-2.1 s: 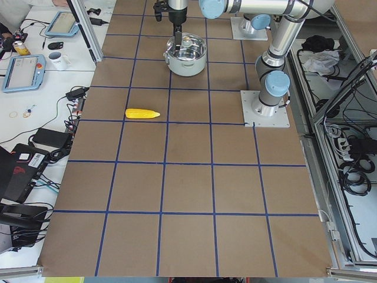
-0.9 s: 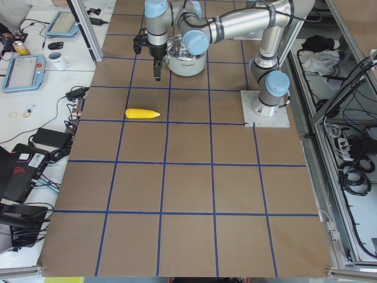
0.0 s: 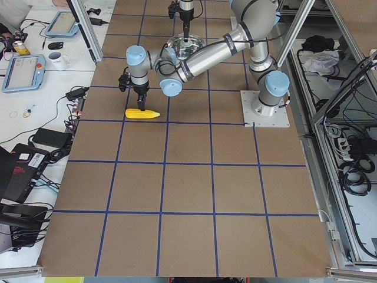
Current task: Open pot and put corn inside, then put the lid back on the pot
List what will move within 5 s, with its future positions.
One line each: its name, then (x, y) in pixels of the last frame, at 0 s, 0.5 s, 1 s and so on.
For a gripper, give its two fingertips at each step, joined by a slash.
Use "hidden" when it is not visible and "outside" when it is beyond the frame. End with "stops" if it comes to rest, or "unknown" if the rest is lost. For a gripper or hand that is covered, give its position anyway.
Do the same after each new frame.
yellow corn cob: (142, 114) (142, 114) (142, 114) (142, 113) (140, 112) (146, 92) (153, 69) (162, 54) (173, 45) (180, 40) (183, 42)
robot's left gripper: (144, 110)/(145, 97) (142, 118)/(144, 105) (143, 121)/(144, 109) (144, 121)/(145, 114) (143, 117)/(143, 111) (146, 102)/(146, 97) (153, 77)/(152, 72) (166, 50)/(164, 47) (175, 42)/(174, 38) (184, 46)/(183, 43) (187, 46)/(186, 43)
robot's right gripper: (185, 41)/(185, 32) (185, 44)/(186, 35) (185, 45)/(186, 37) (185, 45)/(186, 39) (185, 45)/(185, 40) (182, 39)/(183, 34) (179, 14)/(179, 9) outside outside stops

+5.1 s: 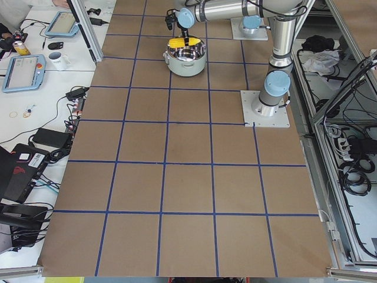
yellow corn cob: (184, 42) (185, 47) (186, 50) (186, 52) (186, 55) stops
glass pot lid: hidden hidden hidden hidden hidden (184, 19) (186, 38) (186, 42) (187, 45) stops
robot's left gripper: (187, 47)/(186, 43) (187, 49)/(187, 45) (187, 49)/(186, 40) (181, 44)/(180, 33) (167, 45)/(168, 33) (163, 49)/(162, 38) stops
robot's right gripper: outside outside outside outside outside (182, 18)/(182, 13) (184, 36)/(184, 31) (184, 42)/(184, 37) stops

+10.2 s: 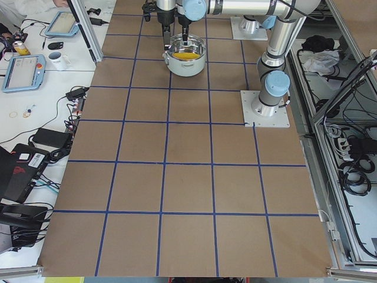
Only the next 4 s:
robot's right gripper: (185, 45)/(185, 40) (185, 45)/(185, 39) (181, 35)/(182, 26) outside outside stops

